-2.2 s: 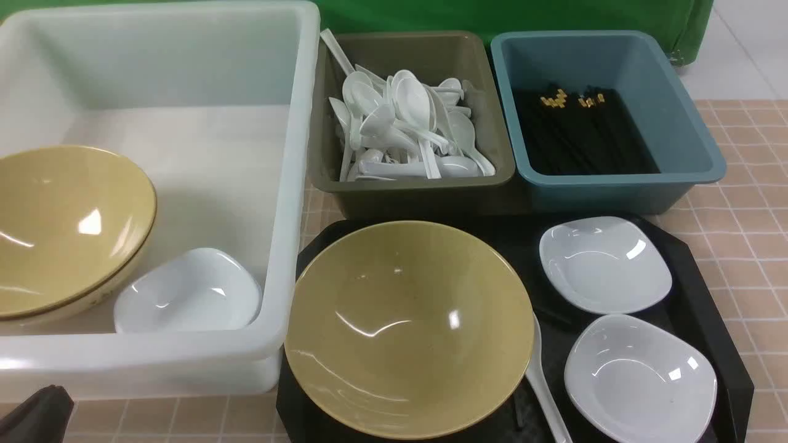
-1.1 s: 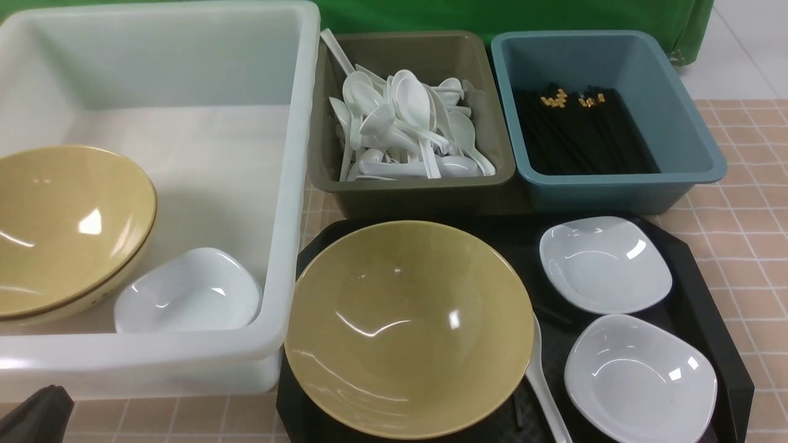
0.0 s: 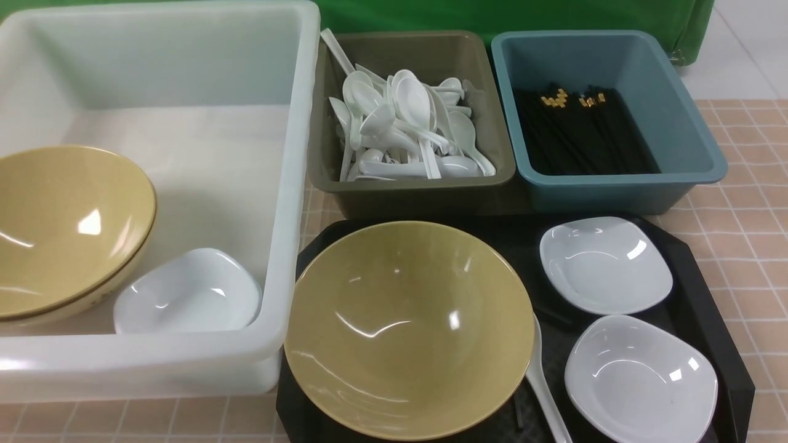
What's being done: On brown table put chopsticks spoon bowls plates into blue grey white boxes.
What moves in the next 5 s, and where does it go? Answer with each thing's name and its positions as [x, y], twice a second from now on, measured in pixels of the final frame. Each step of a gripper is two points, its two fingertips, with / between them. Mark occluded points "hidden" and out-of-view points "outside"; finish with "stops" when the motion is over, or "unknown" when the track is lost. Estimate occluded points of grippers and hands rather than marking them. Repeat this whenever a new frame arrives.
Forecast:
large yellow bowl: [409, 329] [409, 329] [409, 329] [409, 329] [426, 339] [461, 358] [459, 344] [469, 335] [379, 212] [195, 119] [66, 172]
white soup spoon: [536, 372] [536, 372] [536, 372] [536, 372] [536, 372] hidden [536, 372] hidden hidden [550, 365] [550, 365]
robot's left gripper: outside outside [111, 148]/[111, 148] [427, 273]/[427, 273] [520, 373]/[520, 374] [585, 318]/[587, 320] [397, 236]/[426, 265] [398, 271]/[409, 283] [417, 139]/[418, 139] outside outside
robot's right gripper: outside outside outside [782, 370]/[785, 368] [773, 365]/[777, 363] [773, 364]/[778, 362] [776, 357]/[781, 354] [776, 356]/[781, 353] [776, 356]/[781, 353] [774, 360]/[780, 356] [769, 362]/[777, 358]

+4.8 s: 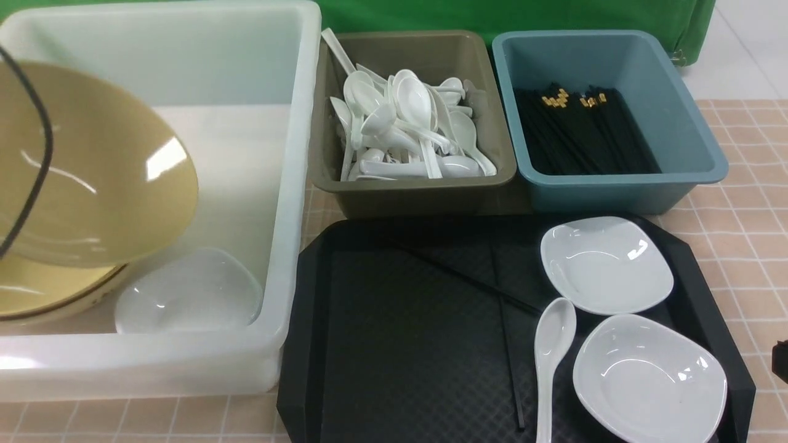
large yellow bowl: [67, 164] [64, 185] [44, 221] stops
small white dish: [649, 379] [649, 379] [649, 379] [649, 379] [639, 383] [538, 240] [179, 198] [179, 299] [183, 294] stops
small white dish: [606, 265] [606, 265] [606, 265] [606, 265] [606, 265] [606, 265] [606, 265] [606, 265] [605, 265] [601, 266] [585, 268]
white soup spoon: [550, 365] [550, 365] [550, 365] [550, 365] [550, 365] [542, 367] [542, 367] [542, 367] [541, 367] [538, 366] [523, 362]
robot's left gripper: outside outside outside [82, 261]/[82, 261] outside outside outside outside outside stops
robot's right gripper: [773, 360]/[781, 356] [764, 365]/[772, 360] [756, 369]/[764, 365] [664, 340]/[702, 319] [649, 374]/[670, 360] [575, 211]/[579, 209] [211, 178]/[218, 172] [249, 213]/[279, 175] [634, 261]/[675, 248] [622, 261]/[663, 257] [611, 276]/[634, 275]

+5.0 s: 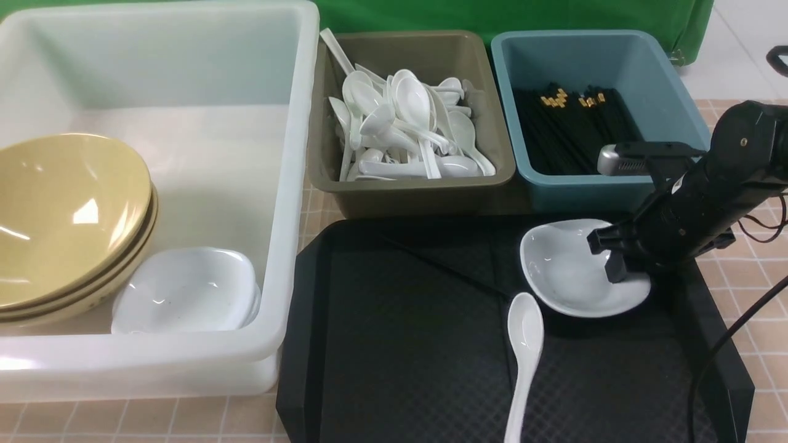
small white dish: [585, 268] [592, 235] [321, 206] [182, 293] stops
white soup spoon: [523, 362] [526, 363] [527, 363] [527, 363] [526, 364] [520, 362] [464, 215] [408, 56] [425, 115] [424, 120] [424, 122]
black chopstick: [463, 276] [458, 287] [474, 300] [474, 300] [473, 300] [465, 300] [449, 302] [449, 302] [452, 305] [459, 313] [525, 219]
black chopstick: [506, 335] [502, 336] [502, 336] [502, 336] [502, 336] [488, 334] [445, 327] stops
robot's right gripper: [611, 276]/[634, 275] [631, 217]/[637, 215] [288, 164]/[295, 159] [224, 259]/[260, 217] [521, 398]/[562, 370] [519, 398]/[540, 386] [493, 253]/[501, 247] [430, 76]/[446, 68] [469, 238]/[498, 220] [481, 327]/[500, 314] [522, 264]/[527, 258]

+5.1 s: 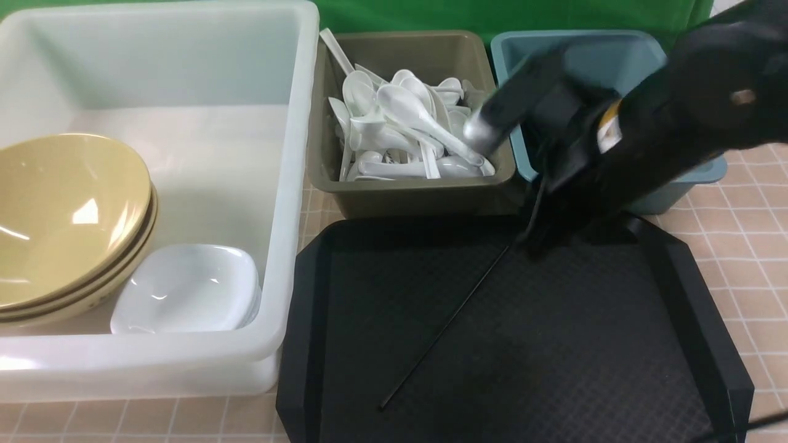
black chopstick: [539, 197] [571, 110] [576, 119] [581, 126] stops
black chopstick: [445, 327] [448, 334] [452, 343] [457, 351] [468, 354] [461, 351] [516, 186] [575, 75] [586, 128] stops
robot's right gripper: [534, 216]/[539, 209] [604, 74]/[622, 73] [489, 261]/[508, 250] [403, 377]/[405, 375] [470, 392]/[474, 387] [489, 385]/[502, 368] [490, 248]/[494, 242] [596, 1]/outside [617, 29]/[628, 24] outside [715, 364]/[718, 361]

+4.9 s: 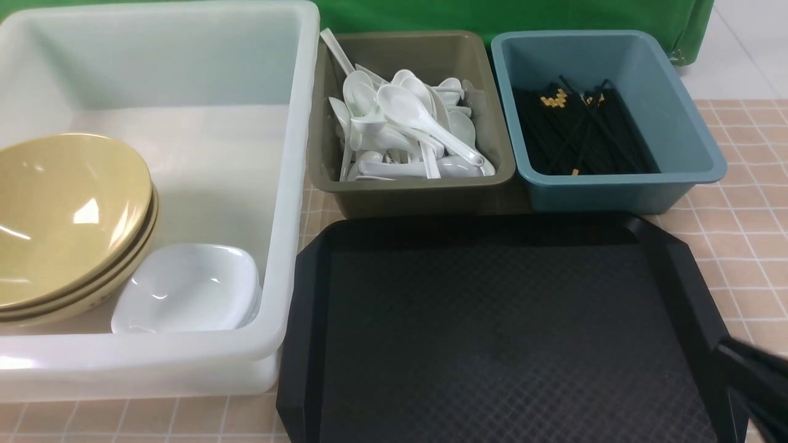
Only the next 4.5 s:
robot's left gripper: outside outside outside outside outside [8, 375]/[8, 375] [66, 400]/[67, 400] stops
robot's right gripper: [720, 351]/[723, 349] [731, 389]/[734, 387] outside outside stops

